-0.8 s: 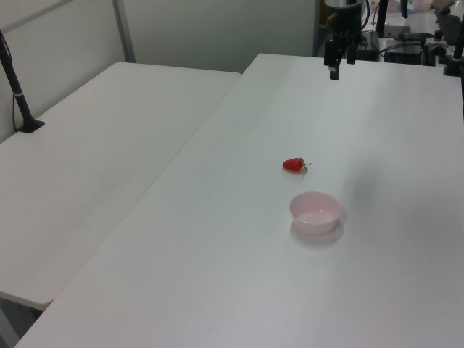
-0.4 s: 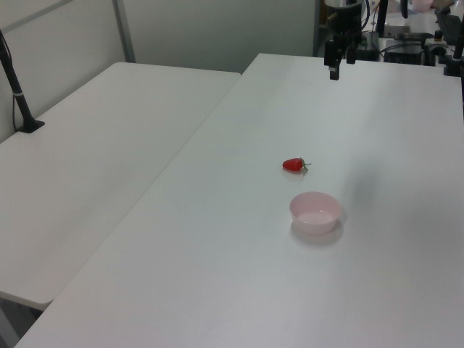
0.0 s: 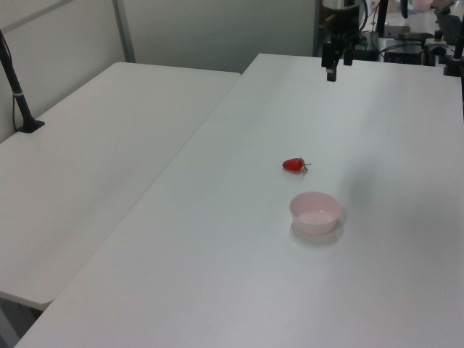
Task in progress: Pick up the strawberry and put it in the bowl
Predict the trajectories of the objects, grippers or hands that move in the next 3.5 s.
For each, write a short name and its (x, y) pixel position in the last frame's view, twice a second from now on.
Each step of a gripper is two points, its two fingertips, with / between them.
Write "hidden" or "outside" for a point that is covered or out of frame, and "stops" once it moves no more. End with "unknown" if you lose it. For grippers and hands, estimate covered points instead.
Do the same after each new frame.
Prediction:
red strawberry: (294, 165) (294, 165) (294, 165) (293, 166) (300, 152) (304, 186) (308, 215) (308, 215)
gripper: (347, 67)/(332, 81) (318, 104)/(305, 119) (300, 147)/(287, 162) (296, 162)/(290, 171) (302, 149)/(297, 158) (320, 175)/(319, 187) (316, 157)/(311, 181) (325, 91)/(311, 109)

